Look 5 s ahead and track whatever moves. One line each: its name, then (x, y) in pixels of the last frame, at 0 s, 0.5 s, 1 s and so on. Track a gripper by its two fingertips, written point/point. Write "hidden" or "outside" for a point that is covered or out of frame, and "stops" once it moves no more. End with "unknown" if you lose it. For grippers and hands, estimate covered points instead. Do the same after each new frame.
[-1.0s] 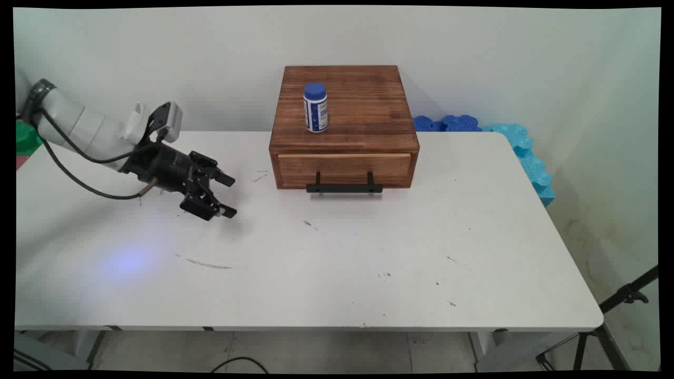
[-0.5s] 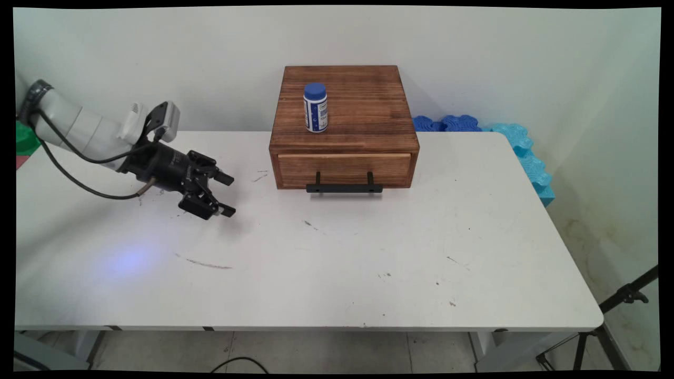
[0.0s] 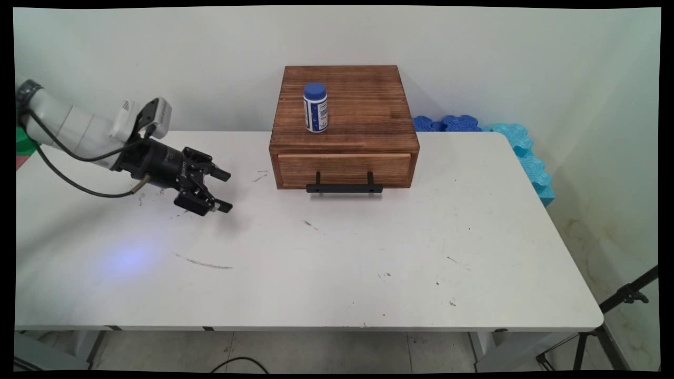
black robot gripper: (229, 177)/(231, 207) (225, 167)/(228, 197) (229, 154)/(232, 184) (244, 148)/(249, 178) (260, 143)/(267, 174) (284, 150)/(292, 182) (302, 158)/(310, 191) (320, 167)/(327, 199) (333, 172)/(339, 205) (341, 179)/(345, 213) (343, 185)/(347, 220)

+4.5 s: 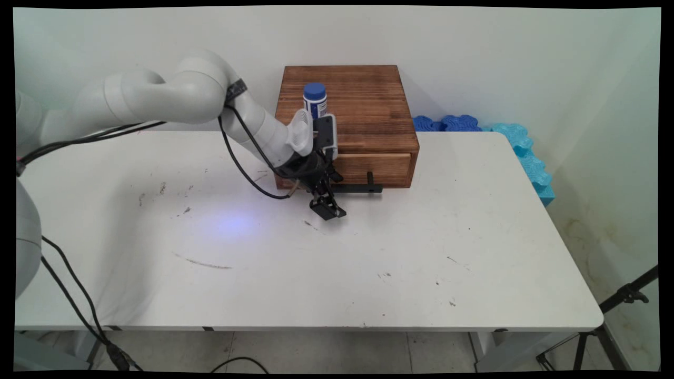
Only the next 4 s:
wooden drawer with black handle: (343, 143) (344, 145) (344, 148) (345, 152) (345, 164) (346, 176) (347, 188) (348, 200) (349, 212)
black robot gripper: (341, 179)/(345, 214) (343, 185)/(347, 220) (344, 191)/(349, 226) (346, 199)/(351, 236) (347, 216)/(353, 255) (349, 232)/(355, 275) (349, 250)/(355, 295) (347, 268)/(353, 316) (346, 285)/(351, 337)

